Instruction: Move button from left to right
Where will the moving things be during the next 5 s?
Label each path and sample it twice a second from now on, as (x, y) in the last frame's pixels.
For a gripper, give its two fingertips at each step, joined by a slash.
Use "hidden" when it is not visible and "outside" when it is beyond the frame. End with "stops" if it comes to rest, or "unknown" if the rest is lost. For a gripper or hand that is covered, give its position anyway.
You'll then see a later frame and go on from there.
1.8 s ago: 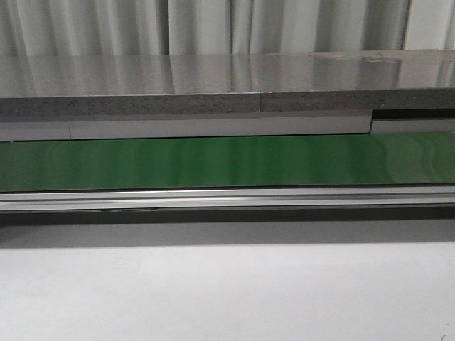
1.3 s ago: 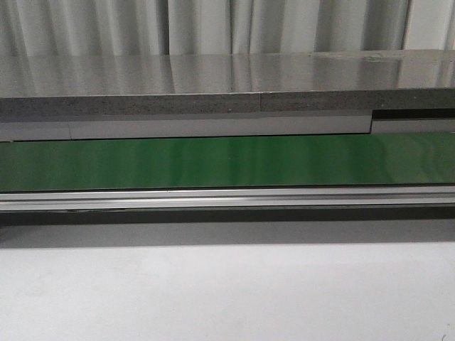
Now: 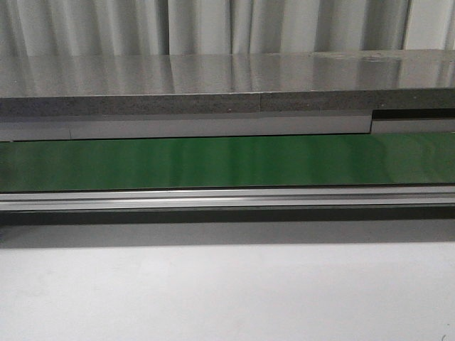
black push button with yellow cap: hidden hidden (10, 154) (31, 157) (60, 157) (92, 156) (127, 155) (160, 155) (193, 154) (224, 154) (256, 154)
robot's right gripper: outside outside outside outside outside outside outside outside outside outside (451, 66)/outside

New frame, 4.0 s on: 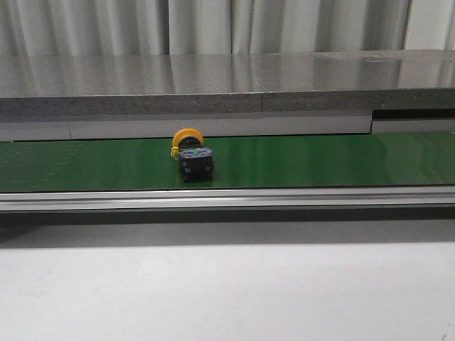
black push button with yellow cap: (193, 154) (224, 154) (256, 154) (283, 153) (310, 153) (340, 153) (345, 138) (398, 84) hidden hidden hidden
robot's right gripper: outside outside (451, 66)/outside (343, 124)/(398, 123) (310, 129)/(358, 127) (307, 166)/(353, 161) (313, 168)/(339, 166) (418, 101)/(446, 97) outside outside outside

